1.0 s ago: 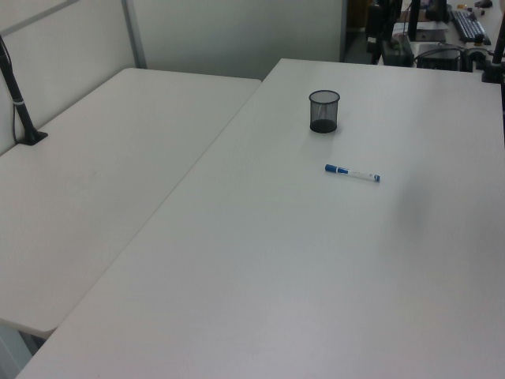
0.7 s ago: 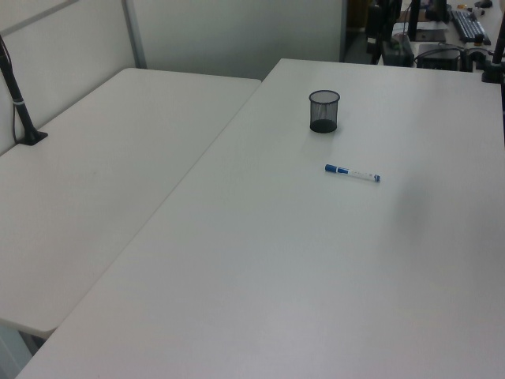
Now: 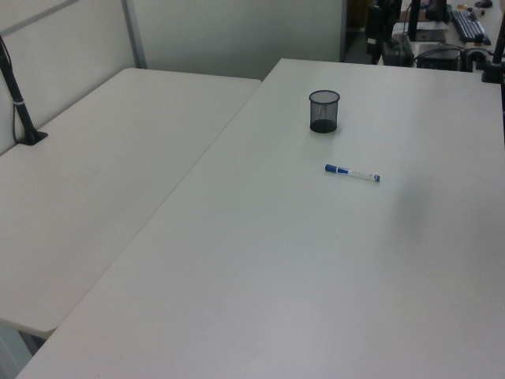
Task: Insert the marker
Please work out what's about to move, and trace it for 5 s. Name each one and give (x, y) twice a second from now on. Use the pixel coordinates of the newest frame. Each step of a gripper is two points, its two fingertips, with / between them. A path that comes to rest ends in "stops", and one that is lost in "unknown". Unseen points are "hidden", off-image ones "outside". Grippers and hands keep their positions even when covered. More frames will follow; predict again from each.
blue and white marker: (353, 173) (353, 173) (353, 173) (353, 173) (353, 173) (353, 173) (352, 172) (348, 152) (341, 95) (330, 70) (322, 70)
gripper: (385, 41)/(371, 53) (385, 41)/(371, 53) (384, 41)/(372, 54) (367, 70)/(359, 86) (342, 123)/(332, 142) (335, 152)/(325, 172) (331, 167)/(324, 178) (329, 152)/(326, 155) (323, 81)/(320, 83) (316, 47)/(312, 48) (307, 51)/(304, 53)

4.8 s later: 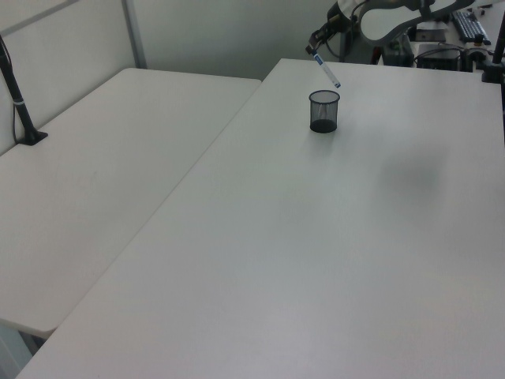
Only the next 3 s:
blue and white marker: (324, 67) (318, 76) (314, 88) (318, 101) (321, 105) stops
gripper: (311, 50)/(308, 52) (301, 54)/(298, 56) (301, 71)/(298, 73) (305, 77)/(299, 83) (315, 52)/(300, 64) (349, 37)/(332, 47) (382, 47)/(364, 59)

